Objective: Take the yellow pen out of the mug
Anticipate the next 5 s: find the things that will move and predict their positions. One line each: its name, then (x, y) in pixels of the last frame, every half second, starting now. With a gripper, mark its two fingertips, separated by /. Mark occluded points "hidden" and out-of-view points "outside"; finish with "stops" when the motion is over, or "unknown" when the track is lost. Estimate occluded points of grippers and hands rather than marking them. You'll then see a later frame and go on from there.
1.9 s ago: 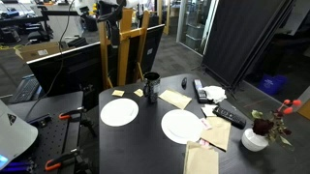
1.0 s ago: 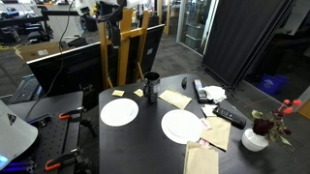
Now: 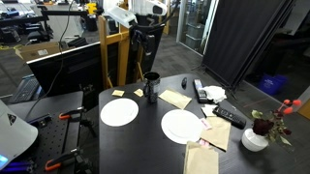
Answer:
gripper: (147, 59)/(136, 51) (148, 58)/(136, 51) (147, 59)/(136, 52) (147, 62)/(139, 58) (151, 66)/(144, 63) (151, 68)/(145, 66) (150, 71)/(146, 68) (150, 73)/(146, 71) (150, 76)/(146, 74) (152, 78)/(148, 76) (153, 80)/(149, 78)

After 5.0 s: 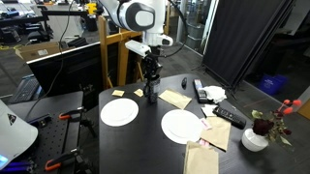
yellow highlighter pen: hidden hidden hidden hidden hidden hidden hidden (152, 83) (153, 69) (150, 54) (147, 39)
gripper: (153, 80)/(149, 78) (154, 82)/(150, 79) (155, 82)/(151, 79) (154, 83)/(149, 80) (153, 84)/(149, 81) (152, 84)/(149, 82) (152, 84)/(150, 83) (153, 78)/(152, 77) (153, 64)/(152, 63) (150, 47)/(148, 46) (147, 28)/(145, 28)

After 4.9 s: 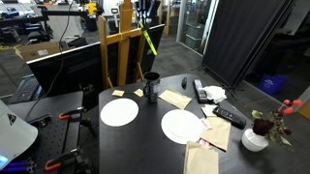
yellow highlighter pen: (148, 39) (143, 40) (141, 55) (143, 76) (147, 95) (150, 112) (151, 125) (153, 136) (152, 145) (146, 153) (145, 157)
gripper: (147, 29)/(145, 29) (142, 27)/(140, 27) (138, 45)/(136, 44) (140, 70)/(139, 68) (142, 87)/(142, 85) (144, 104)/(144, 102) (144, 119)/(145, 116) (149, 127)/(149, 124) (146, 138)/(146, 135) (139, 145)/(140, 142) (137, 149)/(138, 146)

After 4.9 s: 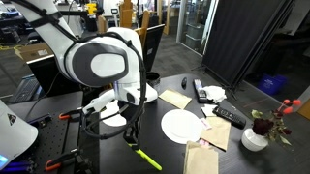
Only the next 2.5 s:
gripper: (137, 148)/(138, 145) (136, 153)/(139, 145) (143, 145)/(146, 128) (151, 122)/(154, 106) (155, 93)/(154, 80) (155, 84)/(154, 72)

